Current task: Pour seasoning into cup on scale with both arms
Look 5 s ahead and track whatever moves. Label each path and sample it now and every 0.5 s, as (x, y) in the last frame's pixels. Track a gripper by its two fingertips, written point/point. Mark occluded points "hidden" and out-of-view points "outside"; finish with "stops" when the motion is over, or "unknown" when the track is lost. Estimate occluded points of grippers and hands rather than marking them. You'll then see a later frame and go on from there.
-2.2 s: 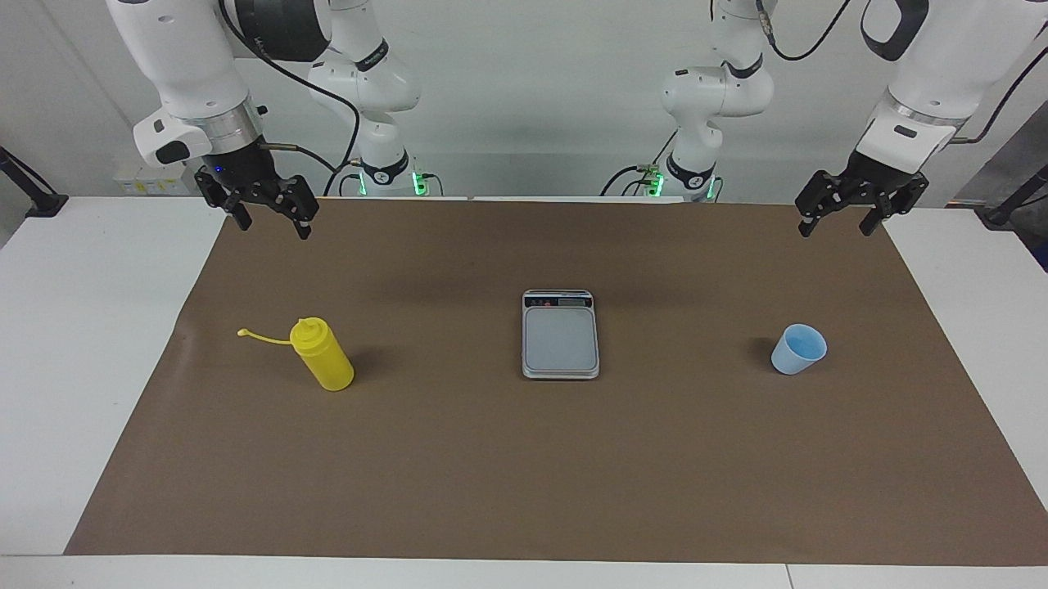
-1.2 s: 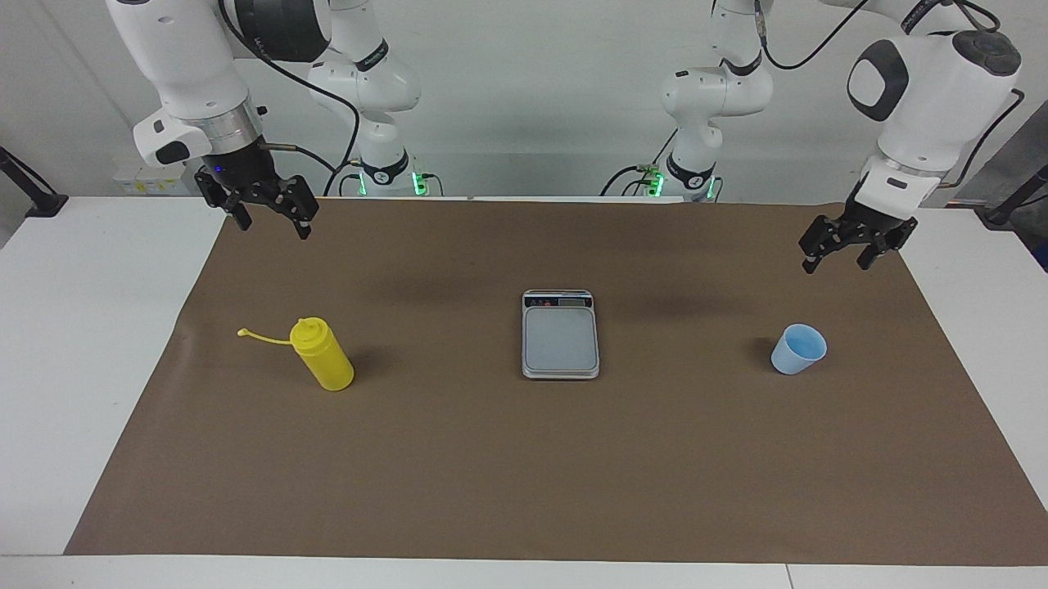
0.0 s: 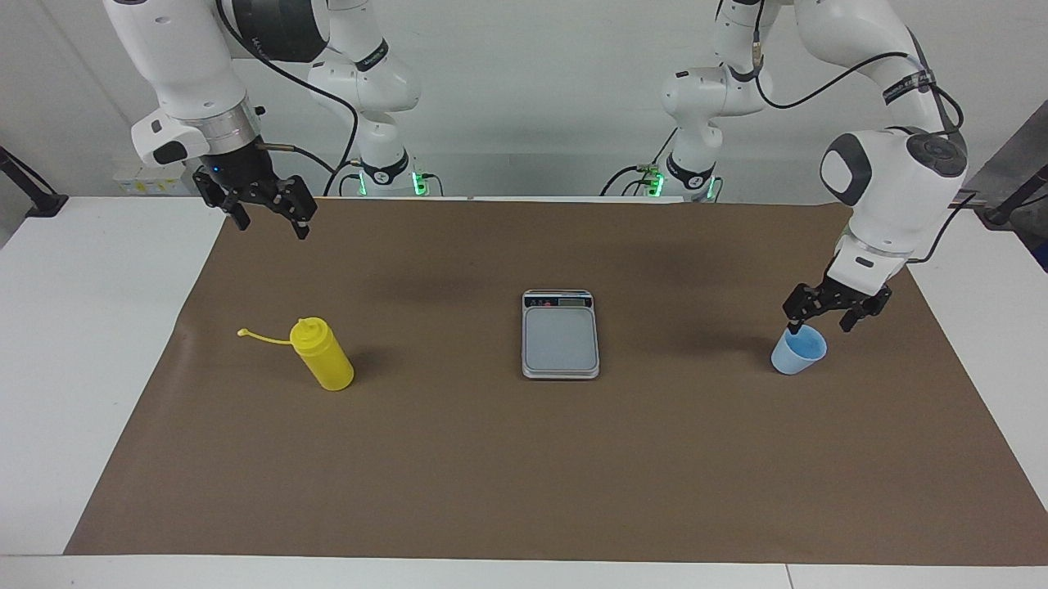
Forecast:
blue plastic cup: (799, 349) (799, 349) (799, 349) (799, 349) (799, 349) (799, 351) (793, 357) (759, 359) (705, 349) (671, 336) (640, 327)
robot's left gripper: (795, 331)/(844, 328) (775, 338)/(821, 335) (763, 347)/(808, 345) (764, 349)/(808, 346) (766, 352)/(799, 350) (777, 355)/(785, 354) (781, 357)/(784, 357) (737, 360)/(740, 359) (682, 349)/(685, 348) (650, 333)/(653, 332) (620, 333)/(622, 332)

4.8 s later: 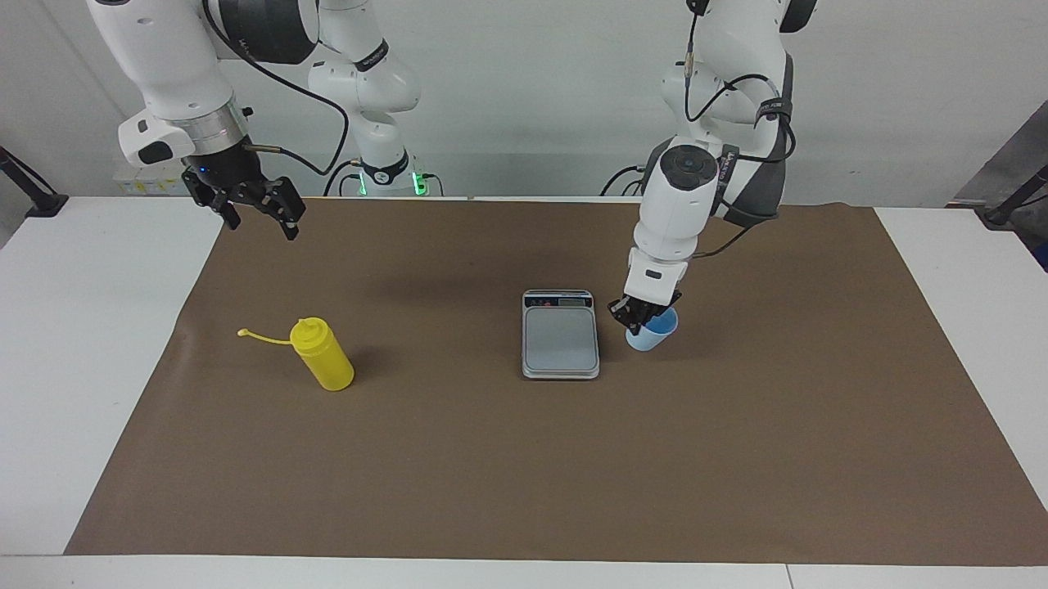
blue plastic cup: (652, 329) (625, 325) (603, 320) (588, 316) (581, 316) (576, 321) stops
robot's left gripper: (632, 332)/(635, 331) (601, 334)/(604, 332) (581, 326)/(584, 325) (569, 322)/(571, 321) (561, 323)/(563, 322) (557, 329)/(559, 328) (550, 332)/(562, 326) (544, 334)/(571, 321) (560, 334)/(588, 318) (641, 320)/(673, 304) (763, 304)/(799, 294)
robot's right gripper: (236, 225)/(291, 235) (236, 225)/(290, 235) (236, 225)/(290, 235) (235, 225)/(289, 235) (235, 225)/(289, 235) (235, 225)/(290, 235) (236, 226)/(291, 235) (236, 226)/(291, 235) (235, 239)/(291, 244) (239, 270)/(293, 263) (240, 291)/(290, 271)

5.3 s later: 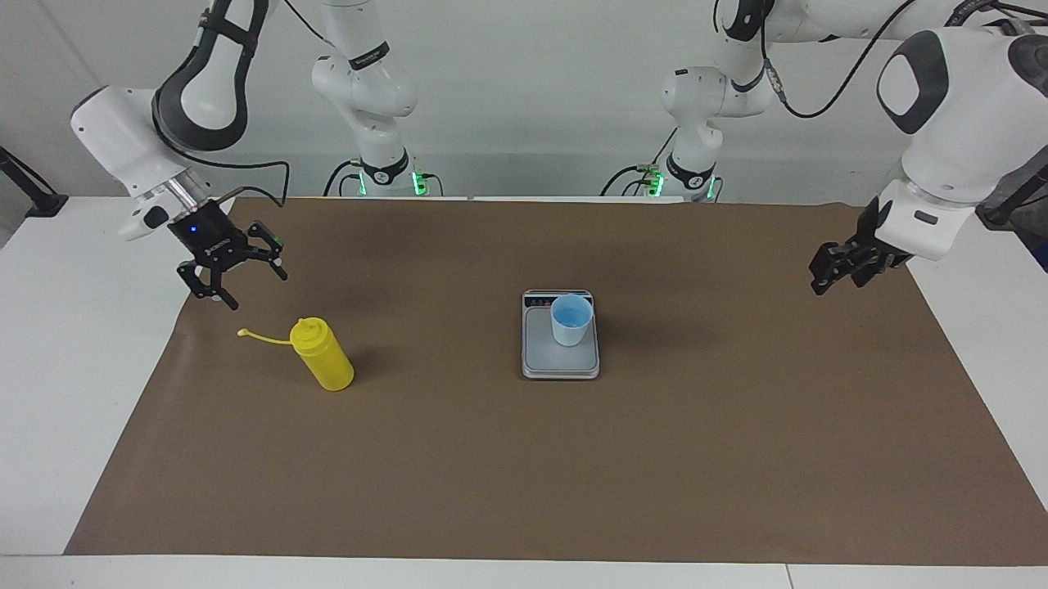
yellow squeeze bottle: (323, 353) (323, 353) (323, 353) (323, 353) (323, 353) (323, 354) (323, 356) (342, 355) (369, 350) (408, 342) (444, 336)
robot's left gripper: (818, 290)/(856, 282) (823, 273)/(866, 268) (800, 258)/(847, 252) (794, 238)/(844, 232) (805, 217)/(858, 212) stops
robot's right gripper: (238, 306)/(284, 280) (251, 328)/(291, 297) (275, 343)/(313, 309) (298, 360)/(336, 325) (312, 378)/(348, 343) (311, 382)/(347, 347) (323, 380)/(347, 356) (339, 380)/(360, 360) (377, 372)/(398, 351) (405, 368)/(426, 347) (441, 360)/(460, 340)

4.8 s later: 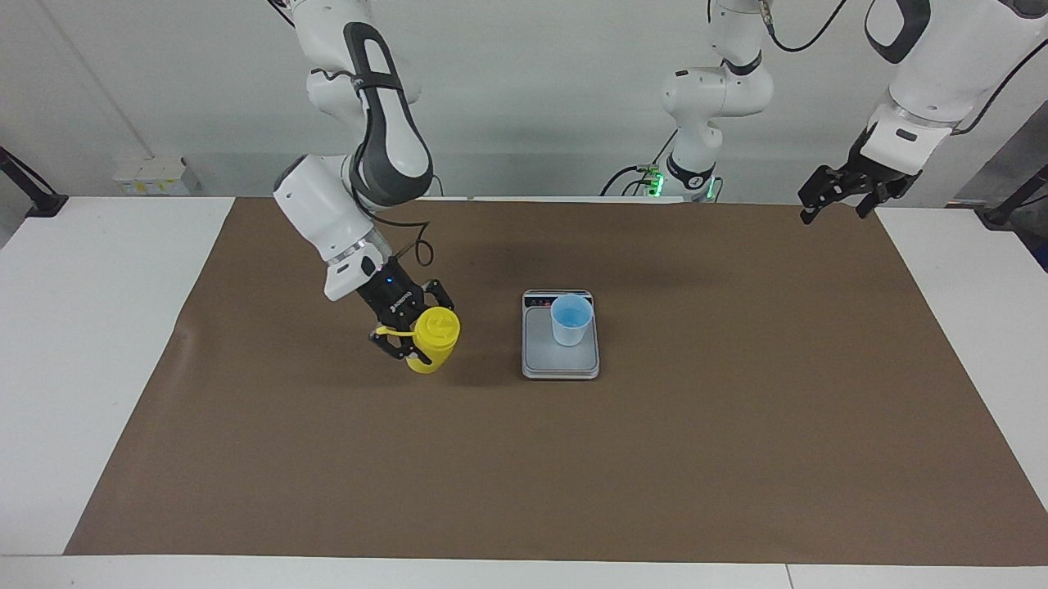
yellow squeeze bottle: (432, 339) (454, 333) (469, 328) (481, 327) (488, 328) (498, 326) (502, 324) (504, 318) (504, 312) (500, 309) (495, 309)
robot's right gripper: (430, 364)/(450, 343) (451, 356)/(468, 337) (470, 349)/(484, 332) (476, 350)/(485, 334) (484, 348)/(489, 334) (495, 344)/(495, 333) (501, 341)/(497, 334) (501, 333)/(497, 332) (505, 323)/(499, 325) (500, 321)/(493, 325) (494, 319)/(487, 324)

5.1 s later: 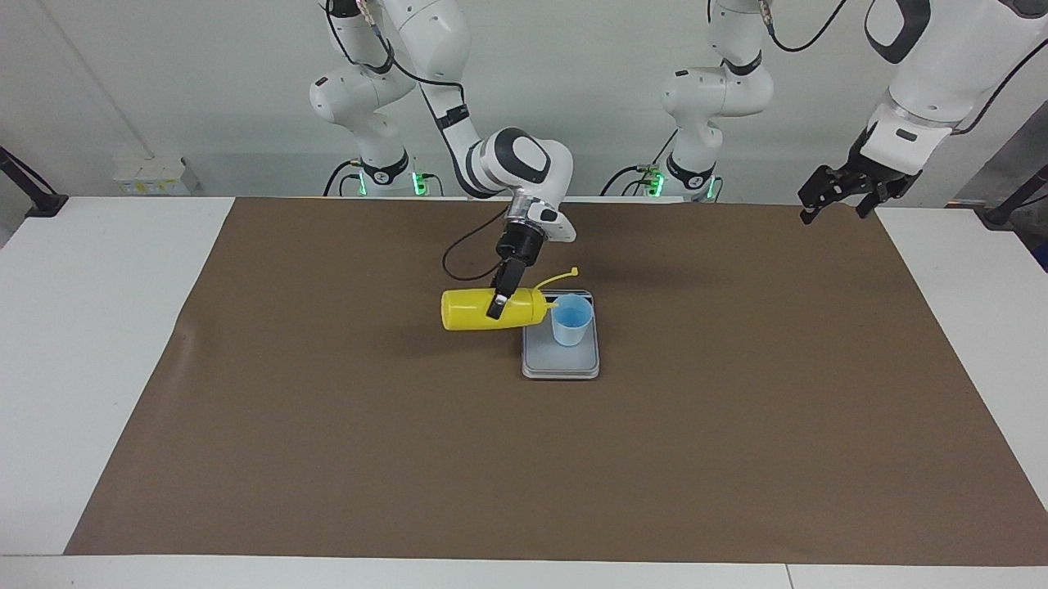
yellow squeeze bottle: (495, 309) (495, 309) (482, 313) (457, 319) (440, 322) (427, 324) (405, 329) (374, 334) (345, 339) (330, 342) (325, 345)
robot's right gripper: (493, 319)/(487, 324) (493, 318)/(490, 324) (470, 326)/(477, 327) (449, 338)/(465, 334) (424, 343)/(446, 338) (413, 345)/(442, 338) (389, 352)/(419, 342) (365, 358)/(391, 345) (339, 362)/(364, 346) (327, 364)/(350, 347) (329, 365)/(350, 348)

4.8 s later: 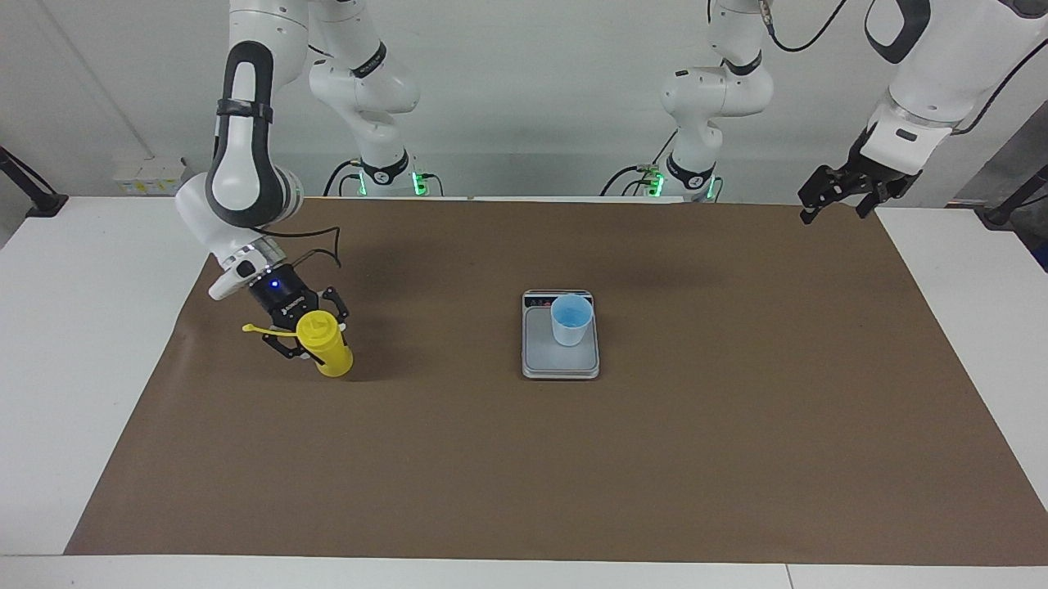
robot's right gripper: (326, 365)/(347, 348) (328, 369)/(348, 352) (308, 373)/(346, 341) (294, 368)/(333, 336) (292, 363)/(327, 330) (264, 354)/(298, 322) (217, 344)/(258, 313) (209, 311)/(257, 284) (239, 284)/(294, 265) (248, 258)/(307, 253) (241, 234)/(304, 232)

